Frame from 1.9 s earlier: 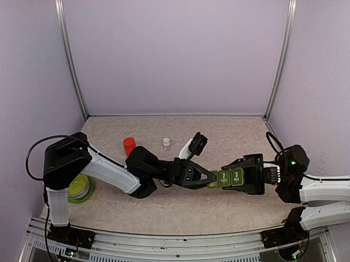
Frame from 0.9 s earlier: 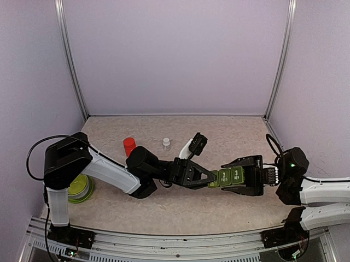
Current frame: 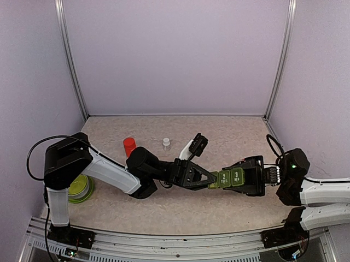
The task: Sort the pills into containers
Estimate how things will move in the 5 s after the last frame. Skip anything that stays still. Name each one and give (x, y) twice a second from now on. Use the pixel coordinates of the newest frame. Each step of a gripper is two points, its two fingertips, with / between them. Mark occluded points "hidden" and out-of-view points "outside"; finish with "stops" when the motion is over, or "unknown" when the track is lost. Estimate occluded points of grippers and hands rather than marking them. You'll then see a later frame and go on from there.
green pill organizer: (225, 179) (226, 179) (226, 179) (225, 177) (225, 176) (222, 176) (217, 177) (210, 180) (208, 181) stops
robot's left gripper: (218, 181)/(215, 179) (218, 182)/(214, 180) (218, 182)/(215, 180) (218, 182)/(216, 180) (218, 181)/(215, 179) (215, 181)/(213, 179) (209, 179)/(208, 178) (201, 183)/(202, 182) stops
robot's right gripper: (225, 188)/(224, 172) (224, 188)/(223, 173) (224, 189)/(223, 170) (224, 188)/(223, 173) (223, 187)/(221, 164) (222, 184)/(223, 147) (223, 175)/(227, 146) (215, 185)/(221, 158) (207, 194)/(214, 168) (209, 186)/(220, 161) (209, 186)/(220, 159)

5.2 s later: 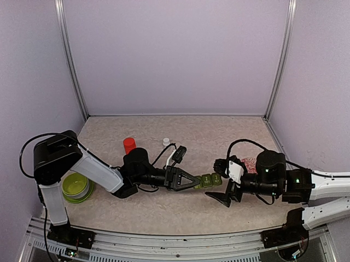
green pill organizer: (207, 181) (207, 181) (208, 187) (209, 189) (209, 191) (209, 194) (207, 199) (206, 203) (203, 196) (199, 184) (195, 176)
robot's left gripper: (199, 183)/(199, 182) (199, 183)/(199, 182) (200, 189)/(201, 188) (200, 191)/(201, 191) (200, 191)/(201, 191) (200, 194)/(201, 195) (198, 197)/(199, 199) (197, 201)/(199, 203) (197, 190)/(198, 191) (190, 185)/(192, 185) (187, 178)/(189, 177)
robot's right gripper: (206, 193)/(215, 166) (208, 185)/(221, 158) (207, 177)/(221, 152) (205, 173)/(220, 148) (206, 180)/(219, 154) (206, 182)/(219, 156) (208, 190)/(217, 163) (205, 196)/(212, 168) (213, 178)/(225, 150) (217, 169)/(233, 144) (217, 169)/(233, 144)

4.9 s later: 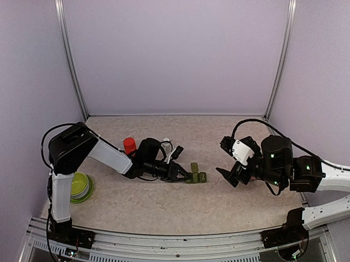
green pill organizer: (196, 177) (193, 173) (189, 171) stops
robot's left gripper: (188, 178)/(190, 177) (185, 175)/(187, 174) (180, 173)/(185, 172) (177, 170)/(184, 169) (172, 157)/(183, 156) (161, 138)/(177, 139) (147, 125)/(165, 127) (151, 123)/(169, 127) (155, 133)/(169, 137) (161, 139)/(172, 144) (163, 140)/(171, 143)
robot's right gripper: (217, 168)/(233, 144) (217, 169)/(232, 145) (217, 170)/(232, 146) (216, 170)/(232, 146) (216, 171)/(231, 147) (218, 169)/(234, 145) (221, 164)/(240, 142) (221, 165)/(239, 143) (218, 168)/(236, 146) (219, 170)/(237, 149) (219, 171)/(237, 150)

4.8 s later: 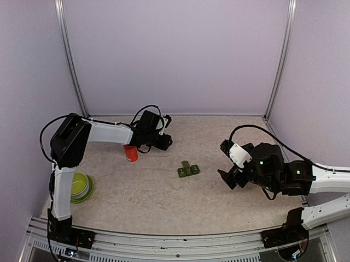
small white pill bottle: hidden hidden hidden hidden (184, 148) (194, 155) (199, 165) (204, 171) (205, 173) stops
robot's left gripper: (163, 140)/(171, 143) (164, 142)/(170, 144) (165, 142)/(170, 144) (166, 140)/(171, 141) (175, 141)/(179, 143) (189, 150)/(191, 154) (197, 162)/(196, 168) (200, 166)/(199, 173) (202, 168)/(201, 176) stops
robot's right gripper: (219, 171)/(237, 150) (219, 170)/(237, 149) (219, 170)/(237, 149) (217, 171)/(235, 150) (214, 170)/(230, 150) (221, 172)/(229, 151) (218, 178)/(220, 157) (206, 181)/(203, 166) (205, 175)/(201, 165) (203, 176)/(200, 167) (203, 177)/(200, 169)

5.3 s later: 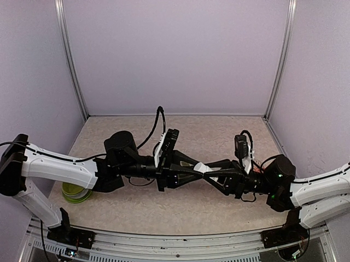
small white pill bottle: (206, 173) (206, 173) (206, 172) (206, 172) (206, 172) (206, 171) (206, 170) (207, 169) (205, 169) (204, 169) (215, 157)
robot's left gripper: (202, 167)/(202, 174) (202, 166)/(202, 174) (202, 166)/(201, 173) (202, 167)/(200, 174) (202, 167)/(200, 174) (201, 166)/(200, 174) (201, 165)/(200, 172) (200, 158)/(196, 183) (200, 159)/(195, 186) (200, 161)/(197, 188) (201, 166)/(197, 193)
robot's right gripper: (204, 176)/(201, 169) (204, 176)/(202, 169) (204, 181)/(200, 171) (205, 182)/(200, 170) (204, 179)/(201, 170) (204, 179)/(201, 169) (204, 175)/(202, 169) (206, 173)/(204, 167) (197, 176)/(196, 170) (201, 171)/(201, 166) (212, 159)/(214, 155)

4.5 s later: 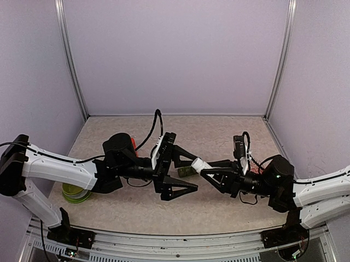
small white pill bottle: (203, 169) (214, 158) (196, 172) (193, 174) (203, 169) (207, 169) (207, 175) (206, 181) stops
robot's left gripper: (200, 161)/(197, 188) (201, 166)/(197, 193) (201, 163)/(198, 191) (202, 163)/(198, 192) (201, 161)/(199, 189) (203, 162)/(200, 191) (201, 161)/(199, 188) (199, 173)/(196, 189) stops
robot's right gripper: (202, 171)/(202, 166) (213, 159)/(214, 155) (191, 179)/(191, 173) (191, 175)/(192, 170) (200, 172)/(202, 166) (210, 162)/(211, 157) (212, 170)/(212, 163) (203, 189)/(201, 182) (206, 188)/(203, 181) stops

